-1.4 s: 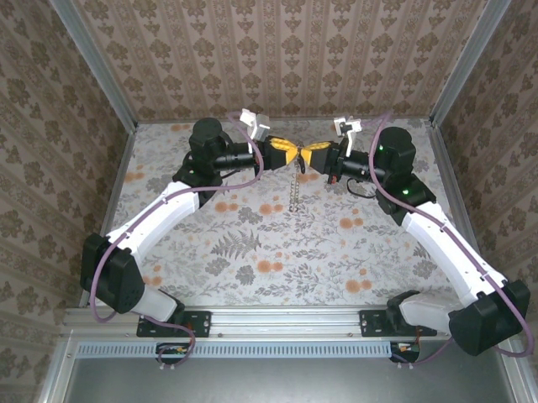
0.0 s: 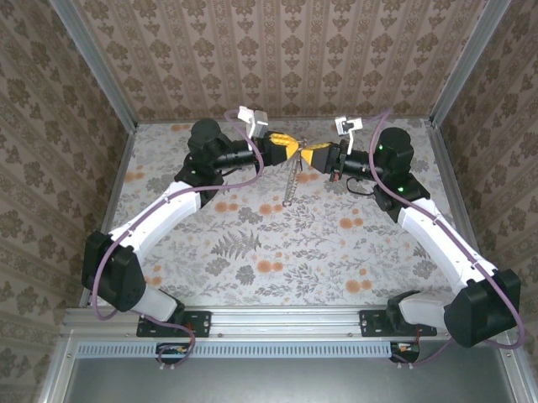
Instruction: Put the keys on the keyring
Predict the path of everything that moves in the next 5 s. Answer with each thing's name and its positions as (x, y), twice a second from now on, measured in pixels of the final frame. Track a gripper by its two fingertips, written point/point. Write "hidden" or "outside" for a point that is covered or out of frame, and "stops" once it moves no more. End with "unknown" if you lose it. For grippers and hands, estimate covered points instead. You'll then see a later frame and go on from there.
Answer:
large metal keyring with small rings: (293, 176) (295, 173) (298, 170) (301, 167) (299, 165) (301, 166) (301, 165) (299, 163) (301, 163) (294, 166) (294, 173)
key with black tag: (301, 160) (303, 156) (304, 153) (306, 149) (304, 146) (305, 145) (306, 146) (303, 147) (303, 147) (307, 150) (311, 159)
robot's left gripper: (297, 145)/(297, 145) (298, 144)/(298, 144) (299, 142)/(299, 142) (300, 137)/(300, 137) (299, 133)/(299, 133) (299, 133)/(299, 133) (299, 132)/(299, 132) (299, 132)/(299, 132) (298, 131)/(298, 131) (282, 122)/(286, 130) (273, 118)/(278, 130)
robot's right gripper: (302, 152)/(302, 152) (303, 153)/(304, 152) (320, 143)/(323, 141) (310, 133)/(312, 130) (307, 130)/(309, 128) (305, 130)/(307, 127) (304, 132)/(306, 129) (302, 135)/(303, 134) (302, 135)/(302, 135) (305, 141)/(306, 141) (309, 148)/(309, 148)

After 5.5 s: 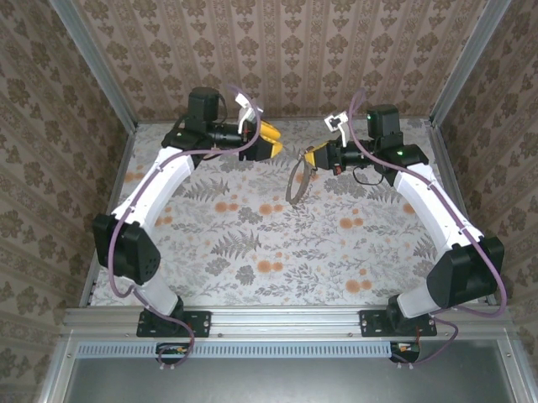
large metal keyring with small rings: (298, 179) (296, 182) (290, 181) (291, 182) (295, 185) (296, 183) (296, 178) (296, 174) (293, 170) stops
key with black tag: (313, 166) (308, 169) (303, 169) (304, 170) (303, 171) (303, 167) (304, 162) (304, 160) (302, 155) (300, 152) (300, 151)
robot's left gripper: (280, 137)/(282, 147) (290, 147)/(290, 156) (295, 153)/(294, 161) (298, 153)/(298, 158) (298, 156)/(298, 156) (299, 152)/(299, 152) (301, 148)/(301, 148) (301, 148)/(301, 148) (298, 145)/(298, 145) (295, 136)/(295, 136) (295, 136)/(295, 136)

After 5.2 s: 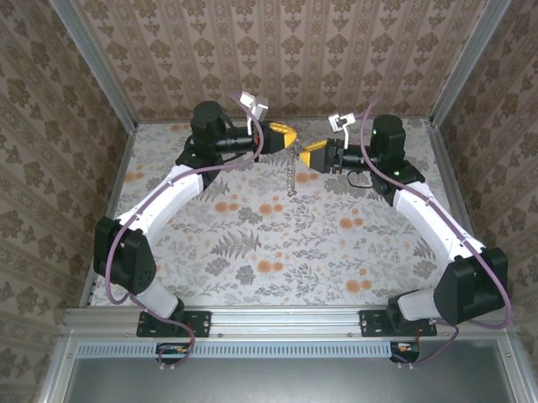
large metal keyring with small rings: (292, 166) (287, 168) (285, 164) (288, 162) (289, 159) (290, 153) (289, 154) (288, 156) (288, 158) (286, 159) (288, 163)
key with black tag: (299, 151) (297, 151) (292, 150) (297, 145) (297, 143) (297, 140) (296, 141) (296, 141) (297, 142) stops
robot's left gripper: (295, 135)/(295, 135) (295, 133)/(295, 133) (293, 129)/(293, 129) (292, 125)/(292, 125) (291, 124)/(291, 124) (290, 122)/(290, 122) (291, 122)/(291, 122) (291, 122)/(291, 122) (291, 122)/(291, 122) (291, 122)/(291, 122) (281, 119)/(283, 121)
robot's right gripper: (300, 156)/(303, 151) (295, 152)/(296, 151) (289, 155)/(289, 155) (297, 160)/(300, 157) (308, 133)/(312, 131) (302, 119)/(304, 118) (296, 120)/(297, 119) (296, 121)/(297, 121) (295, 121)/(296, 121) (294, 122)/(294, 122) (298, 128)/(298, 128)

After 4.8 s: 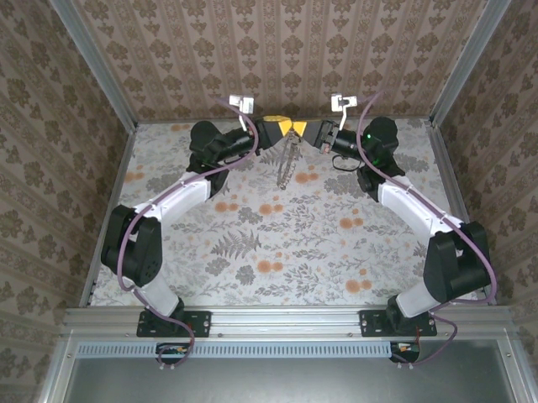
large metal keyring with small rings: (287, 160) (289, 168) (292, 175) (297, 176) (296, 177) (295, 178) (297, 179) (298, 177) (298, 175) (301, 169) (298, 167)
key with black tag: (296, 142) (299, 152) (301, 160) (303, 160) (302, 161) (301, 162) (302, 163) (304, 161) (306, 159) (306, 153) (304, 153)
robot's left gripper: (290, 121)/(290, 123) (276, 117)/(277, 120) (287, 131)/(287, 136) (296, 144)/(296, 148) (293, 143)/(293, 147) (296, 145)/(296, 149) (298, 147)/(298, 150) (298, 150)/(298, 150) (300, 147)/(300, 147) (301, 138)/(301, 139) (301, 135)/(301, 135)
robot's right gripper: (295, 124)/(295, 124) (300, 131)/(300, 131) (299, 145)/(299, 145) (299, 145)/(299, 145) (299, 146)/(300, 146) (299, 146)/(299, 145) (300, 146)/(300, 146) (300, 147)/(300, 147) (304, 146)/(306, 143) (309, 149)/(312, 145) (302, 149)/(304, 146)

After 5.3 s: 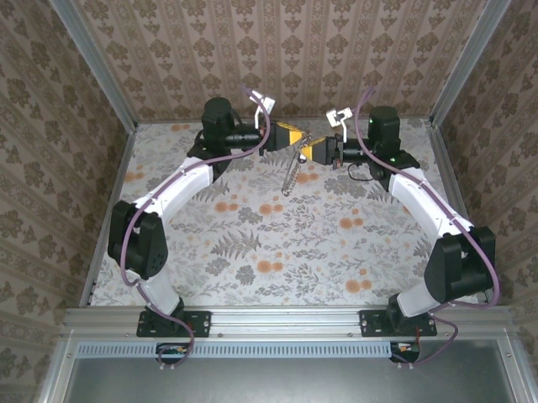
key with black tag: (303, 155) (298, 158) (305, 149) (301, 149) (300, 148) (301, 147) (303, 147) (303, 145) (303, 144) (301, 143) (300, 141)
robot's left gripper: (300, 135)/(300, 135) (300, 136)/(300, 136) (300, 135)/(300, 135) (300, 133)/(300, 133) (299, 133)/(299, 133) (299, 132)/(299, 132) (299, 132)/(299, 132) (298, 132)/(298, 132) (279, 120)/(285, 127) (246, 91)/(256, 98) (240, 86)/(244, 84)
robot's right gripper: (302, 151)/(303, 150) (297, 155)/(297, 155) (309, 155)/(311, 152) (318, 130)/(321, 129) (305, 129)/(307, 129) (302, 132)/(304, 132) (302, 134)/(303, 134) (302, 134)/(302, 134) (304, 130)/(304, 130) (302, 129)/(302, 129) (299, 127)/(300, 127)

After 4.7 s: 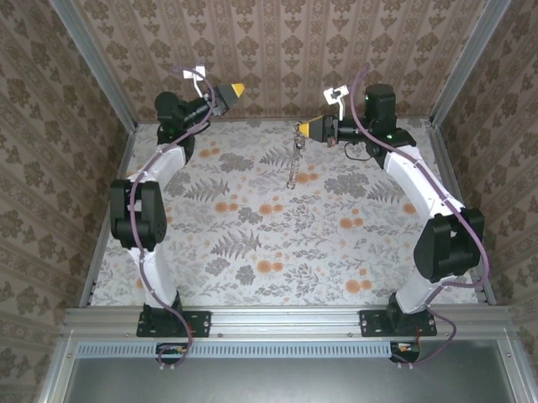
robot's left gripper: (239, 87)/(243, 87) (246, 86)/(254, 88) (264, 77)/(288, 92) (246, 82)/(275, 97) (257, 96)/(274, 111) (278, 114)/(283, 123) (286, 123)/(289, 128) (288, 125)/(291, 130) (296, 131)/(298, 135) stops

